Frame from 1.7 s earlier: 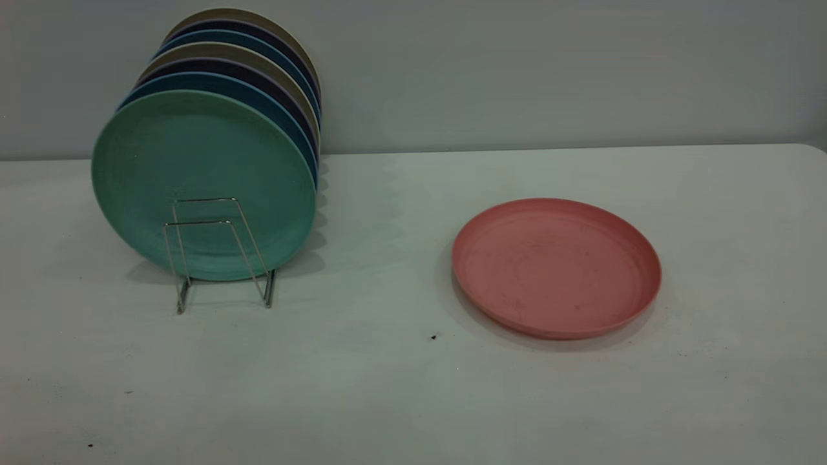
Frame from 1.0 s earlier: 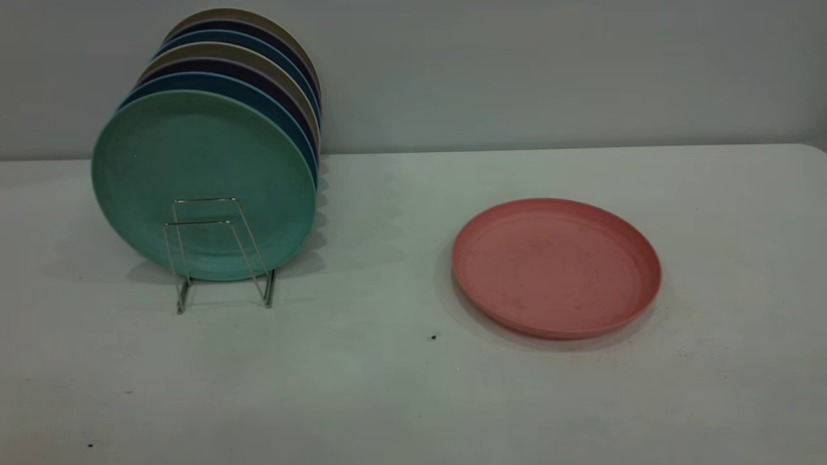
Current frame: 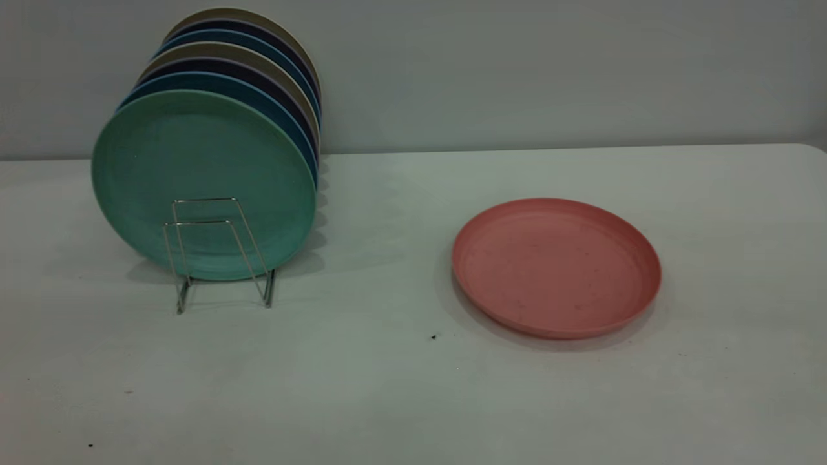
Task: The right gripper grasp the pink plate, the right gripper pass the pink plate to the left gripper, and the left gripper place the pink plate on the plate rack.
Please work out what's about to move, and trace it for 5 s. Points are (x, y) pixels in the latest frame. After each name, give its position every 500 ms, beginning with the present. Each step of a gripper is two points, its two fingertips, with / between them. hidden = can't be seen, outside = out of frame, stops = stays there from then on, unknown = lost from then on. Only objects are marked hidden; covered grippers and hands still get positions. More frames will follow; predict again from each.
pink plate: (557, 267) (557, 267) (557, 267) (557, 267) (557, 267) (558, 268) (550, 269) (536, 259) (491, 254) (429, 261) (370, 285)
robot's left gripper: outside outside/(1, 99) outside/(6, 105) outside/(5, 104) outside/(5, 104) outside/(6, 97) outside/(6, 88) outside/(10, 75) (118, 173)/(159, 145) (209, 187)/(242, 154) (239, 237)/(268, 203)
robot's right gripper: outside (716, 118)/(753, 121) (727, 162)/(756, 172) (680, 221)/(705, 231) (658, 239)/(681, 250) (647, 262)/(667, 273) (623, 268)/(632, 274) (614, 267)/(615, 267) (595, 229)/(596, 230) (513, 249)/(513, 249) (458, 258)/(459, 259)

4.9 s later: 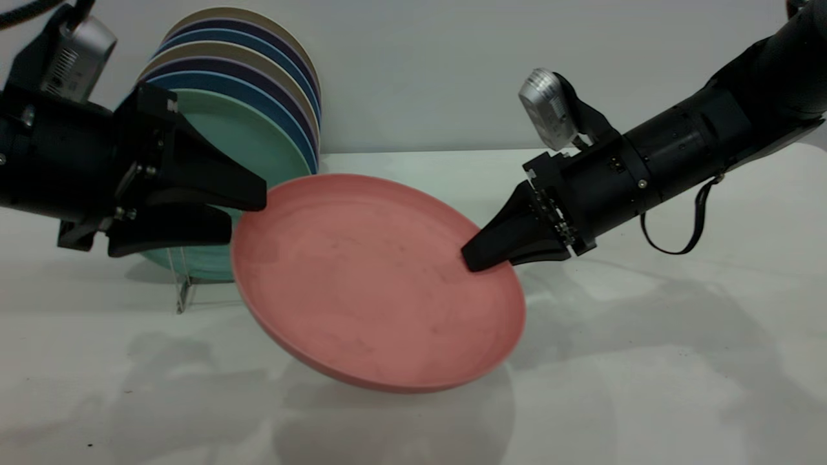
pink plate: (379, 283) (344, 290) (289, 279) (220, 253) (151, 227) (142, 169) (151, 121) (159, 92) (159, 88) (174, 127) (185, 164)
robot's left gripper: (231, 228)/(262, 195) (245, 263)/(272, 231) (249, 257)/(258, 247) (246, 245)/(252, 240) (123, 175)/(130, 177) (144, 63)/(143, 72) (168, 25)/(167, 35) outside/(166, 9) outside/(167, 6) (185, 46)/(184, 56) (203, 97)/(202, 106)
robot's right gripper: (470, 260)/(470, 260) (433, 263)/(434, 263) (429, 257)/(432, 261) (452, 223)/(474, 258) (557, 190)/(577, 219) (586, 229)/(603, 248) (590, 235)/(607, 253) (590, 235)/(607, 253) (591, 235)/(607, 253) (591, 236)/(608, 254) (596, 242)/(613, 259)

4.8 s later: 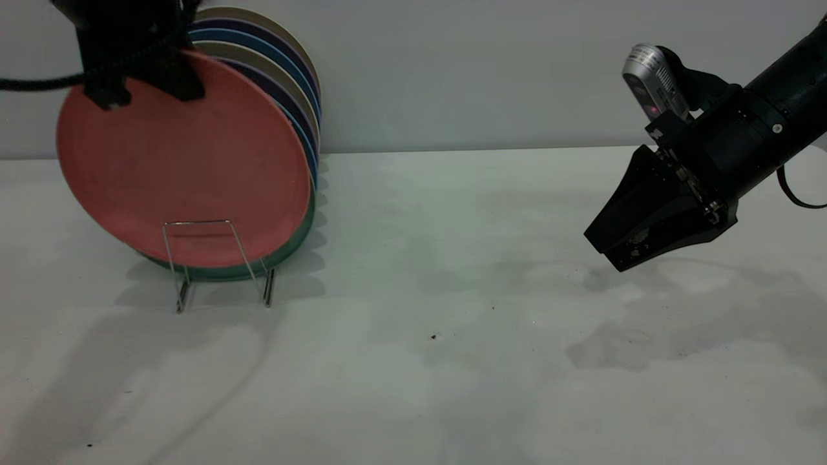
pink plate: (184, 159) (188, 175) (194, 207) stops
robot's left gripper: (198, 85)/(197, 94) (193, 97)/(193, 109) (162, 53)/(163, 99) outside/(50, 33) outside outside outside outside outside outside outside
robot's right gripper: (596, 242)/(613, 259) (596, 242)/(613, 259) (597, 243)/(613, 260) (717, 233)/(749, 235) outside outside outside outside outside outside outside

